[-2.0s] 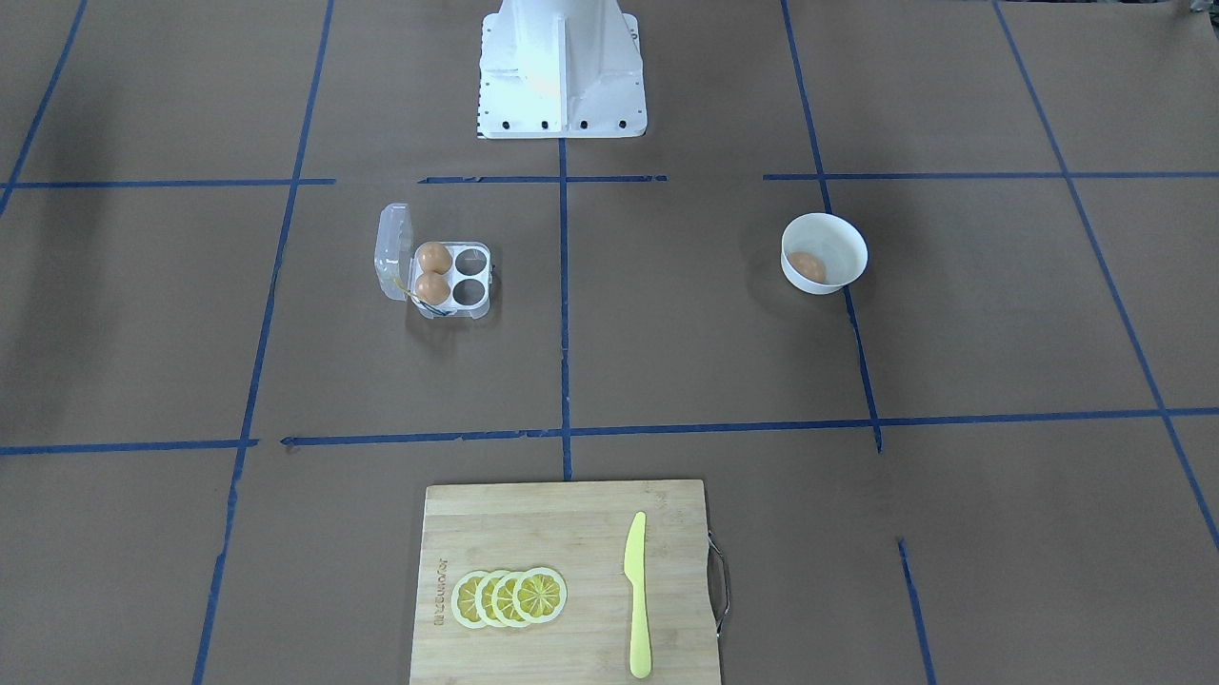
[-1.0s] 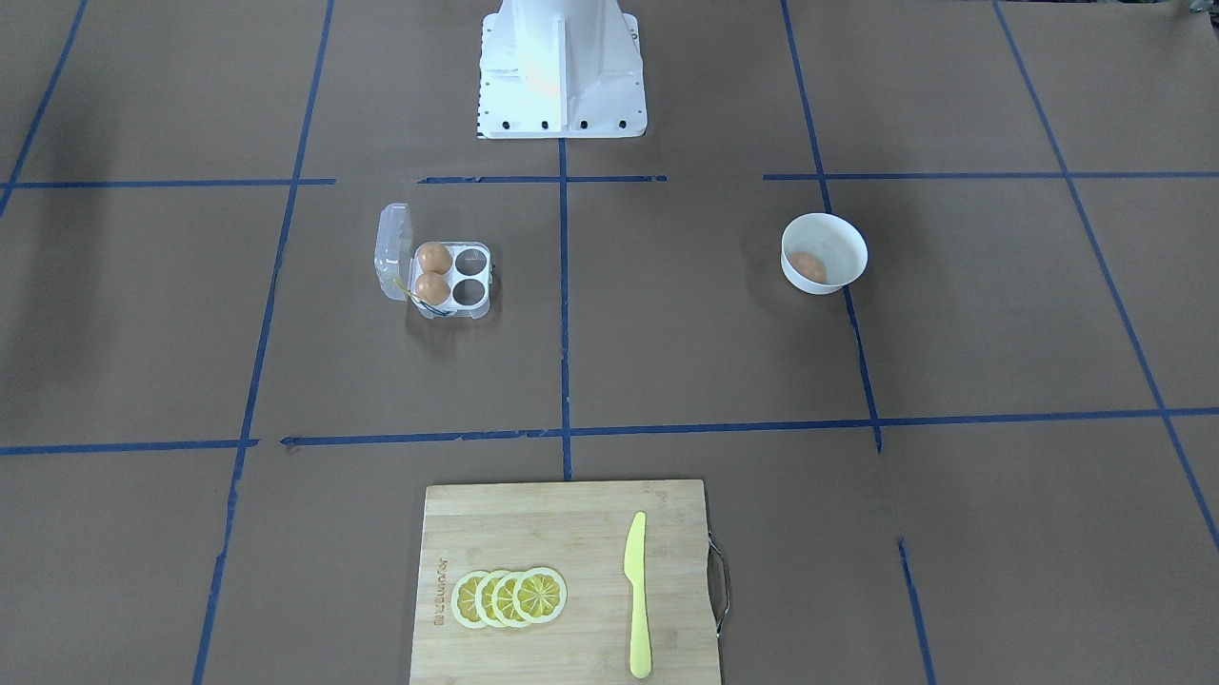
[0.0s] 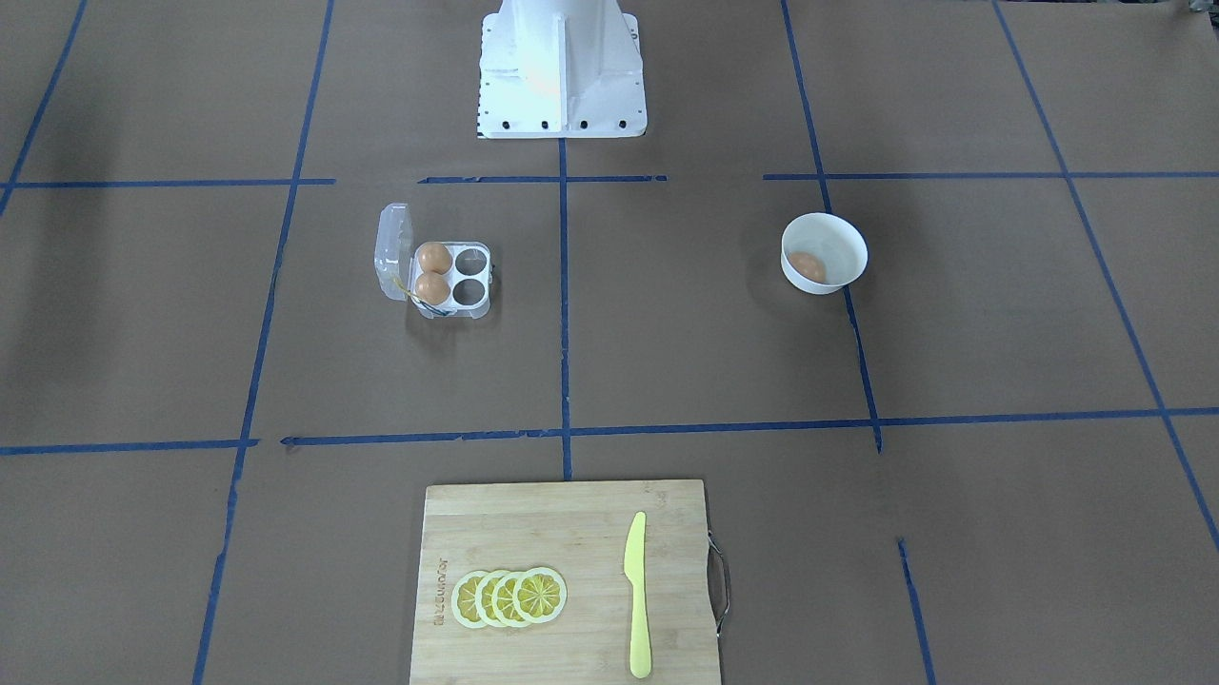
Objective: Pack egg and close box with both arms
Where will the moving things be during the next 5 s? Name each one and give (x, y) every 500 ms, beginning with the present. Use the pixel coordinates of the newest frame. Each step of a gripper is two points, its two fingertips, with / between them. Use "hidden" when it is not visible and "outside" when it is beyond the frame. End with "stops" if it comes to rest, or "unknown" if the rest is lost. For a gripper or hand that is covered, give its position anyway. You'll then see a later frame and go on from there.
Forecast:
robot's left gripper: outside outside (1149, 272)/(1078, 251) (955, 241)/(902, 237) (853, 232)/(810, 242) (829, 241)/(797, 253) (822, 246)/(795, 257) (820, 248)/(793, 259) (819, 253)/(792, 264) stops

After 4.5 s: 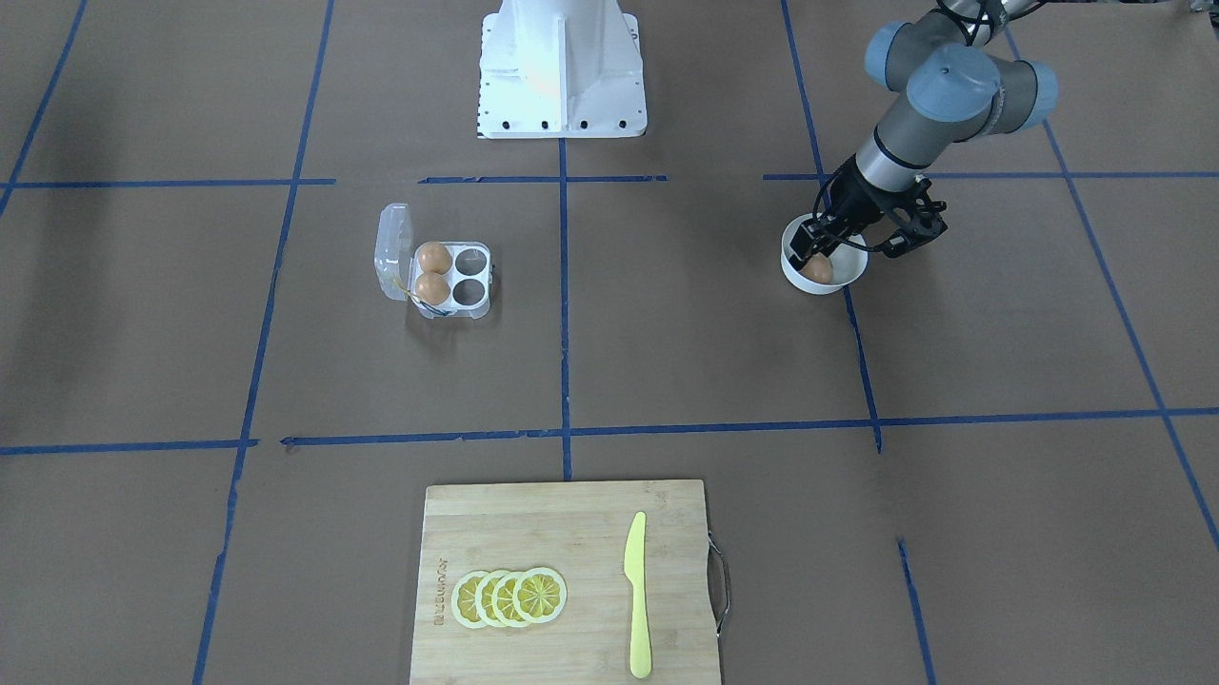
robot's left gripper: (820, 255)/(795, 266) (821, 260)/(800, 269) (812, 264)/(811, 265) (818, 261)/(803, 268) (826, 260)/(801, 271) (840, 270)/(811, 284) (849, 278)/(813, 294) (845, 280)/(809, 295) (837, 282)/(804, 295) (827, 283)/(804, 293) (824, 274)/(800, 282)

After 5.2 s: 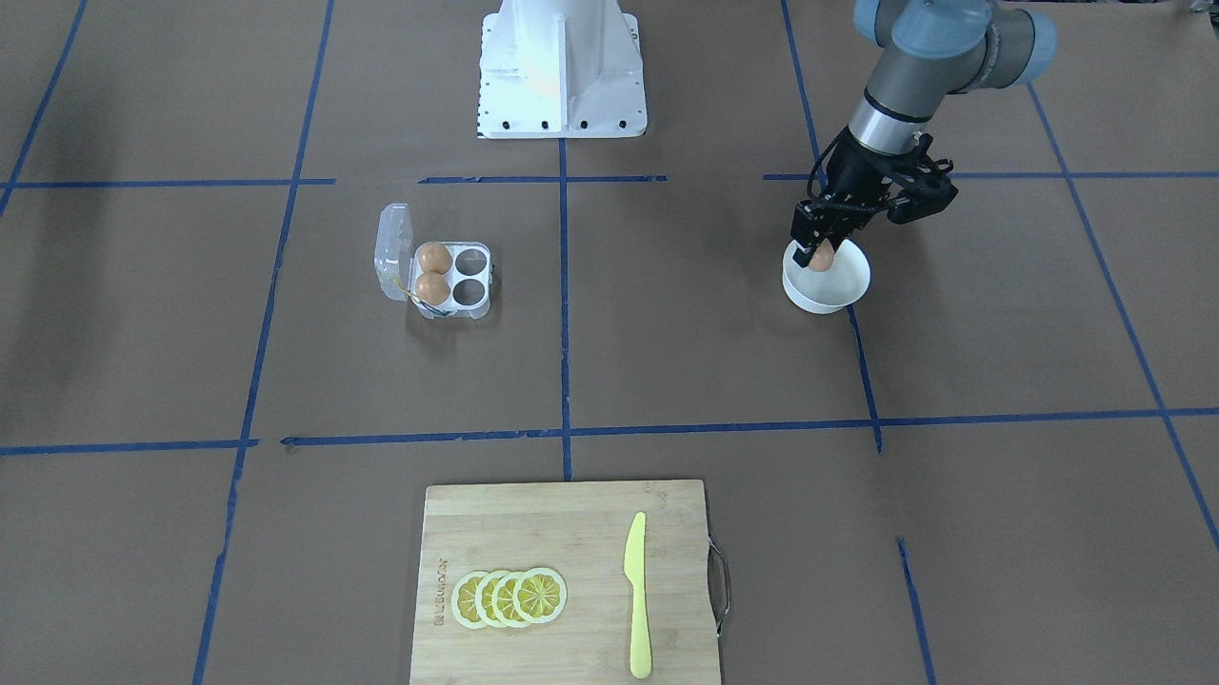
brown egg: (821, 253) (703, 252) (585, 250) (492, 252) (469, 256) (467, 275) (467, 289) stops
robot's left gripper: (823, 259)/(800, 267) (700, 252)/(672, 259) (541, 256)/(509, 259) (492, 257)/(459, 259) (480, 258)/(446, 260) (490, 256)/(440, 258) (521, 248)/(471, 248) (659, 254)/(606, 247) (882, 294)/(821, 280) (1080, 310)/(1006, 290) (1134, 313)/(1056, 293)
robot's right gripper: outside outside outside outside outside outside outside outside (101, 259)/(32, 268) (398, 268)/(338, 270) (525, 219)/(461, 220)

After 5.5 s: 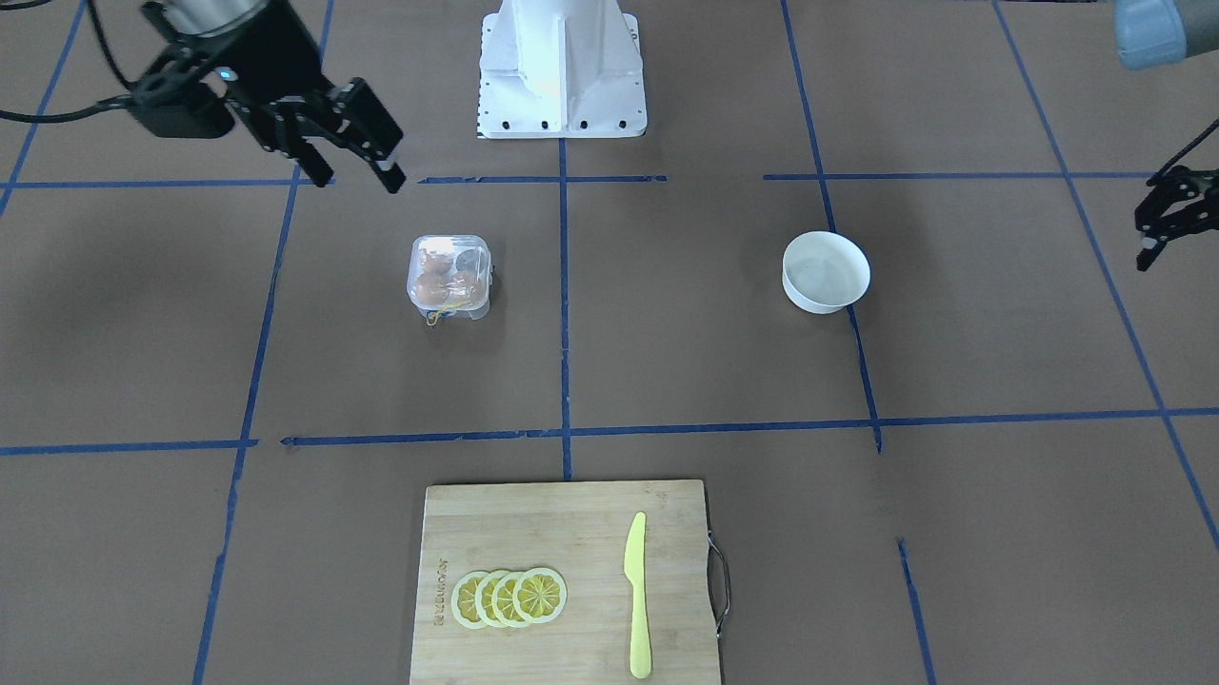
robot's left gripper: outside/(1145, 269) outside outside outside outside outside outside outside outside outside outside
robot's right gripper: (398, 190)/(330, 185) (114, 183)/(37, 183) outside outside outside outside outside outside outside outside outside

